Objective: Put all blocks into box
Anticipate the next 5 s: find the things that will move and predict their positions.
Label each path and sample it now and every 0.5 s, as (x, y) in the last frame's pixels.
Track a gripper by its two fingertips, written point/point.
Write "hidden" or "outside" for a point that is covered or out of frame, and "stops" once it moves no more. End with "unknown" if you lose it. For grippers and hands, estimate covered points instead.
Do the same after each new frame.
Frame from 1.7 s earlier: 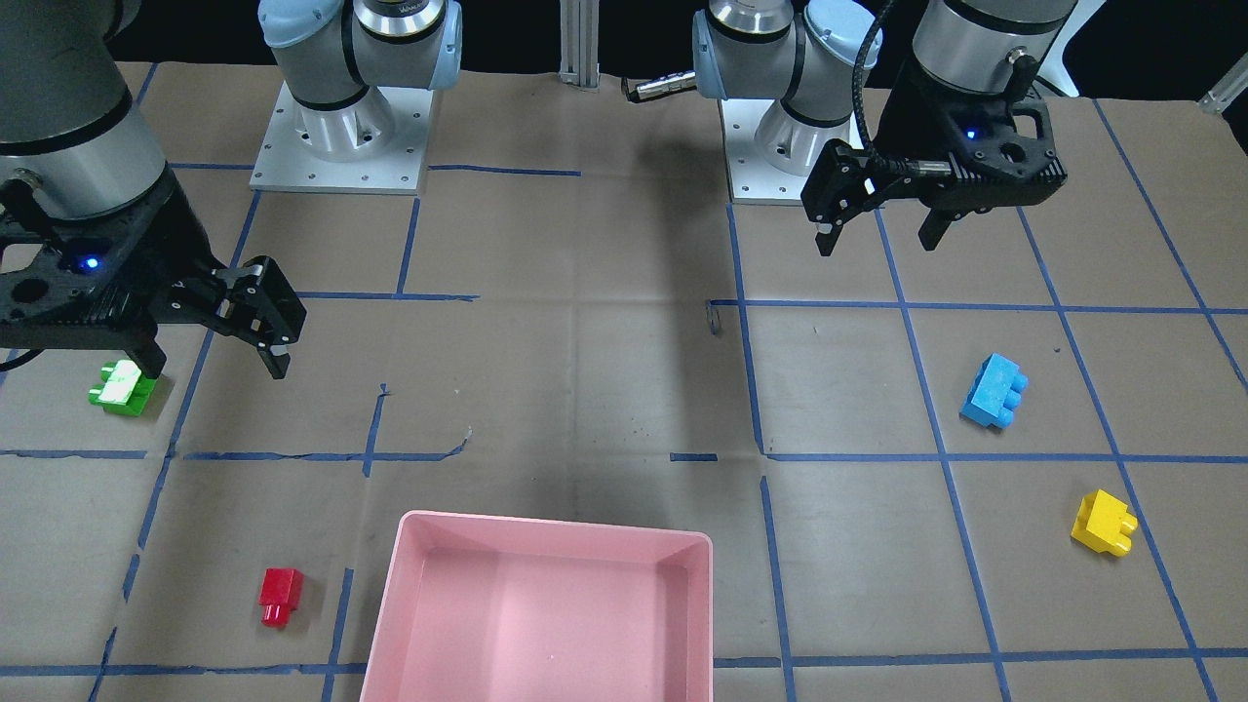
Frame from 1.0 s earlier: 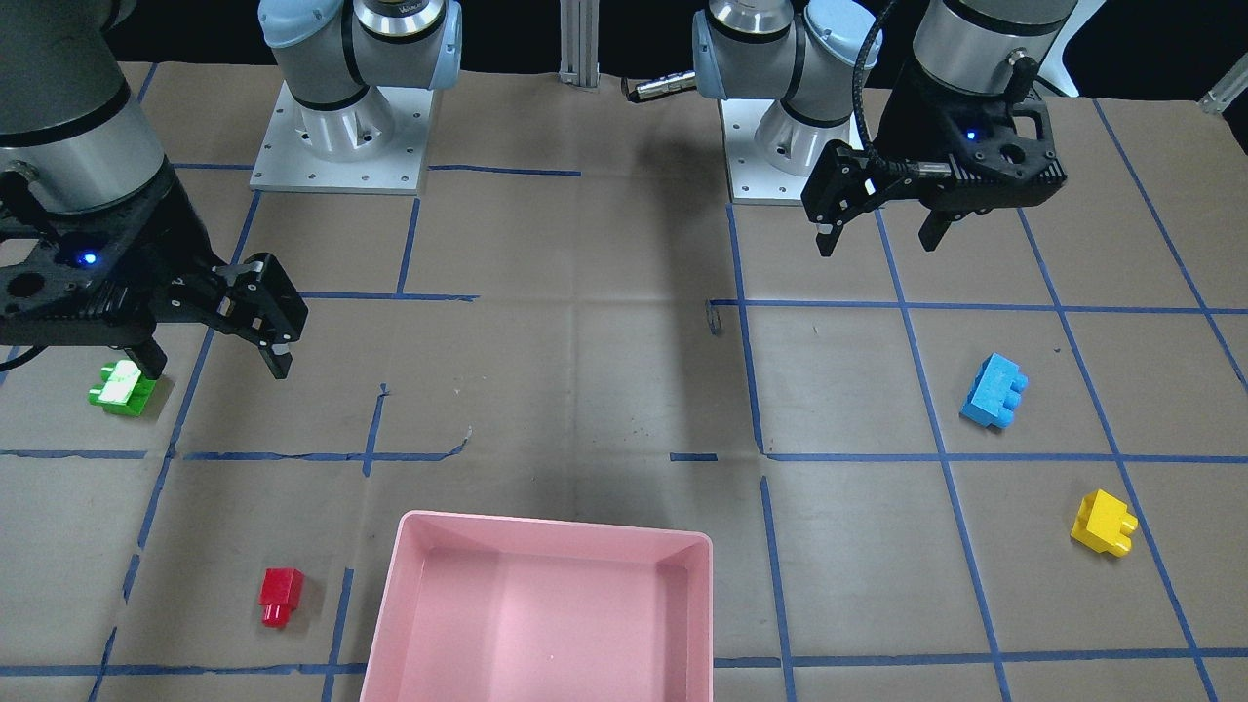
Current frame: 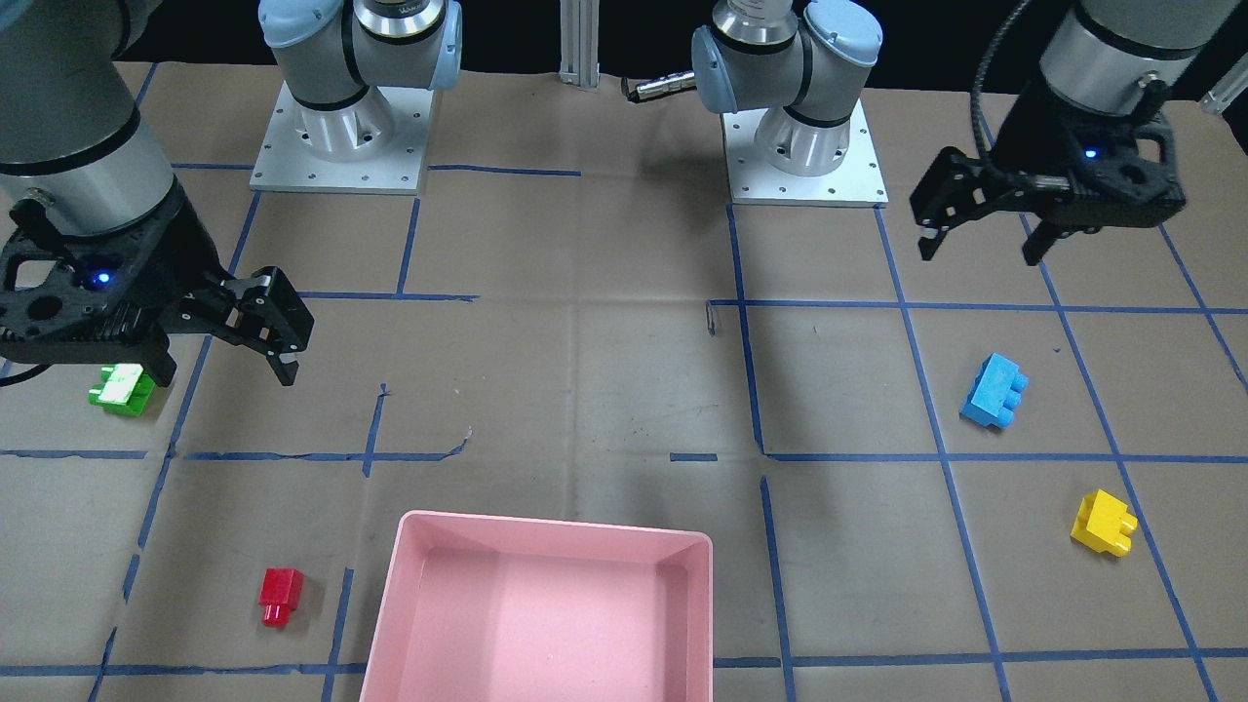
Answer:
green block: (123, 388) (123, 388) (123, 388) (123, 388) (123, 388) (108, 385) (82, 380) (56, 375) (181, 421) (333, 505) (492, 617)
blue block: (995, 392) (995, 392) (995, 392) (995, 392) (995, 392) (993, 391) (990, 389) (987, 386) (998, 392) (1057, 393) (1159, 387)
robot's left gripper: (1019, 261)/(925, 256) (1178, 262)/(1091, 248) (1175, 286)/(1095, 248) (1139, 353)/(1067, 309) (1088, 414)/(1023, 371) (1037, 431)/(979, 390) (1014, 422)/(960, 382) (1017, 418)/(963, 378) (1002, 409)/(977, 390) (1026, 409)/(1003, 395) (1154, 401)/(1122, 386)
robot's right gripper: (284, 373)/(172, 373) (160, 382)/(44, 386) (16, 378)/outside (64, 383)/outside (135, 385)/(73, 366) (151, 382)/(90, 365) (142, 381)/(100, 370) (87, 365)/(34, 356) (204, 401)/(136, 406) (369, 459)/(298, 467) (534, 583)/(462, 595)

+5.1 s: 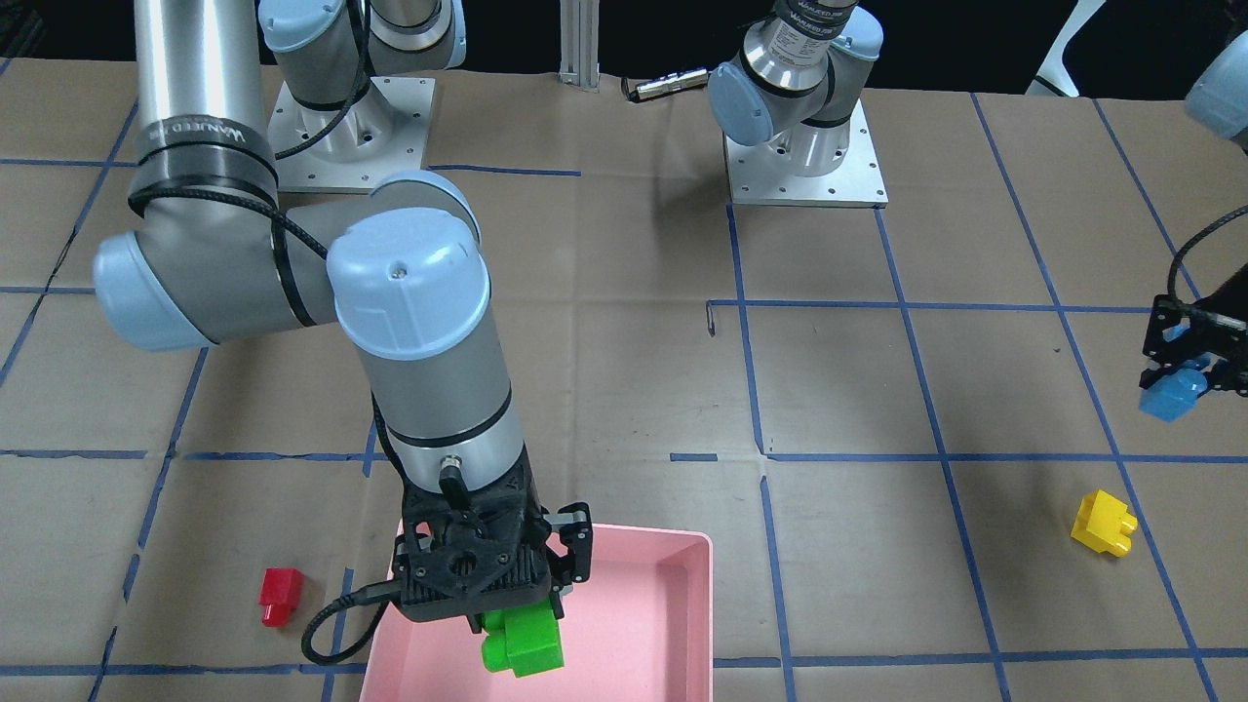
green block: (521, 638) (547, 658) (572, 679) (591, 694) stops
blue block: (1178, 386) (1048, 454) (918, 523) (805, 577) (736, 595) (667, 614) (611, 626) (597, 617) stops
red block: (281, 595) (281, 595) (281, 595) (281, 595) (281, 595) (281, 595) (281, 595) (281, 595) (274, 589) (262, 577) (316, 586)
robot's left gripper: (1172, 401)/(1138, 386) (1163, 449)/(1126, 437) (1023, 544)/(985, 539) (777, 603)/(740, 605) (672, 644)/(639, 648) (670, 653)/(609, 659) (728, 619)/(631, 631) (809, 595)/(709, 609) (1068, 541)/(967, 543) (1240, 498)/(1144, 477) outside/(1186, 444)
robot's right gripper: (549, 599)/(476, 612) (575, 610)/(473, 628) (404, 539)/(294, 540) (279, 530)/(183, 518) (319, 589)/(236, 582) (335, 603)/(259, 602) (331, 596)/(255, 596) (320, 591)/(247, 590) (302, 596)/(271, 596) (278, 576)/(244, 577) (371, 556)/(332, 559)

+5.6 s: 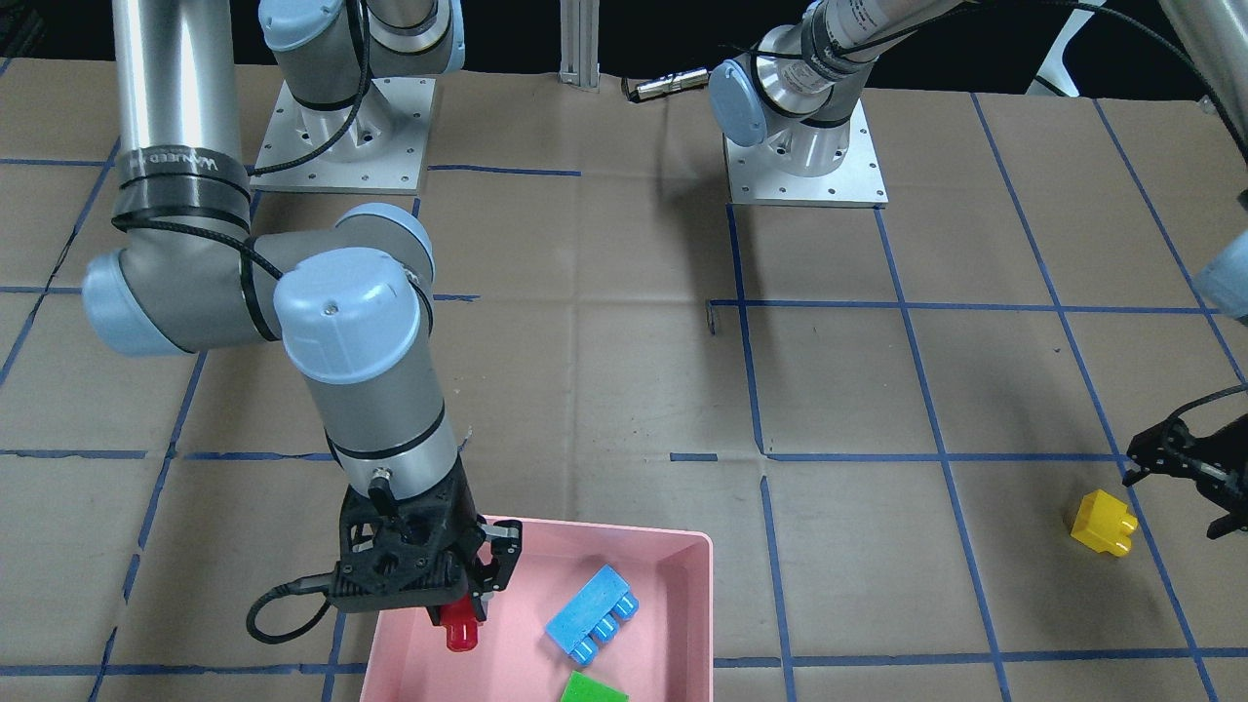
yellow block: (1104, 523) (1104, 523) (1104, 524) (1105, 525) (1108, 527) (1115, 530) (1057, 537) (992, 544) (912, 562) (767, 622) (648, 672)
robot's left gripper: (1177, 536)/(1102, 492) (1148, 541)/(1078, 501) (1147, 546)/(1080, 507) (1140, 548)/(1078, 511) (1126, 547)/(1082, 521) (1134, 548)/(1088, 522) (1195, 545)/(1142, 517) (1180, 543)/(1120, 523) (930, 564)/(869, 569) (705, 628)/(647, 646) (678, 651)/(613, 678)
robot's right gripper: (493, 612)/(442, 617) (508, 598)/(406, 608) (452, 470)/(347, 474) (430, 321)/(325, 322) (421, 239)/(325, 237) (391, 212)/(296, 207) (379, 215)/(285, 209) stops

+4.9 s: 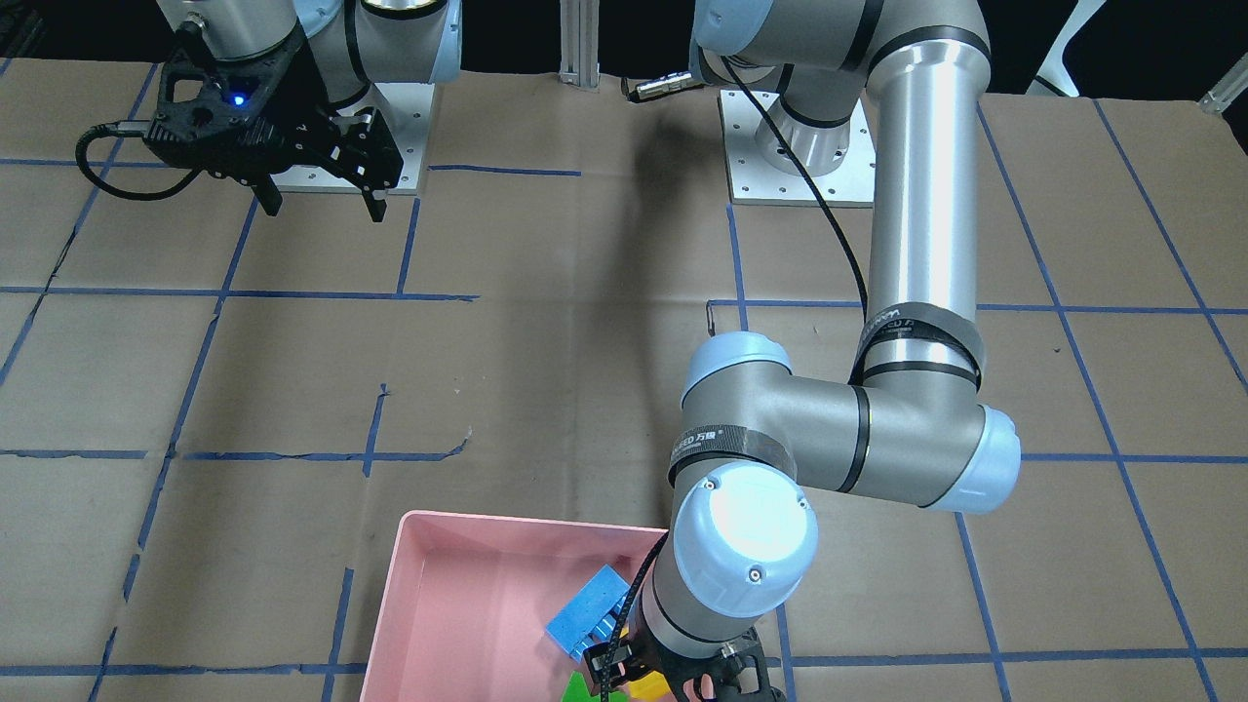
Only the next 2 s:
robot's left gripper: (677, 652)/(616, 676) (706, 610)/(617, 645) (825, 482)/(729, 501) (924, 336)/(831, 334) (917, 285)/(824, 282)

